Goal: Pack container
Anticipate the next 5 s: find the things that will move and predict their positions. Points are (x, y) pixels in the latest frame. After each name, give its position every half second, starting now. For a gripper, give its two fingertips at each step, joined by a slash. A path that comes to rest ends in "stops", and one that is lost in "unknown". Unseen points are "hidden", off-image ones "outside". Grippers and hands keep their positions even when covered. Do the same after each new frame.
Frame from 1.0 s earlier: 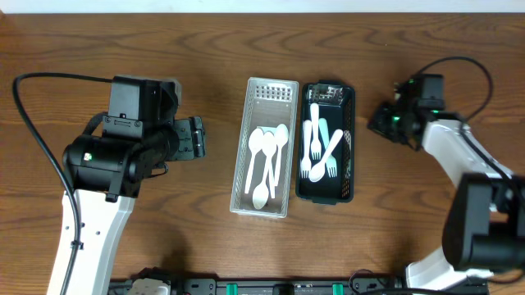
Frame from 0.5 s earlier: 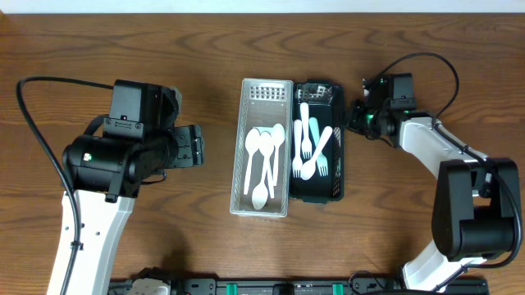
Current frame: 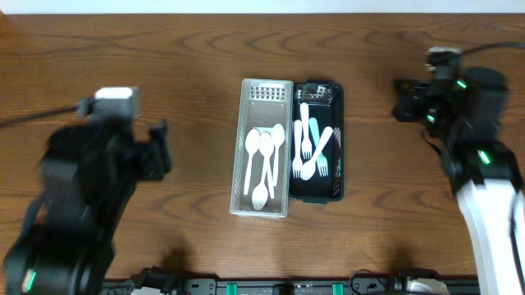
left gripper: (163, 121)/(115, 115) (133, 165)/(57, 179) (115, 192)/(23, 218) (115, 192)/(23, 218) (115, 192)/(23, 218) (115, 192)/(23, 218) (115, 192)/(23, 218) (115, 192)/(23, 218) (125, 178)/(43, 200) (139, 160)/(69, 178) (153, 165)/(96, 180)
right gripper: (395, 115)/(397, 84) (427, 119)/(470, 106) (446, 122)/(515, 119) (448, 121)/(516, 122) (438, 133)/(499, 140) (407, 163)/(456, 173) (397, 172)/(442, 180) stops

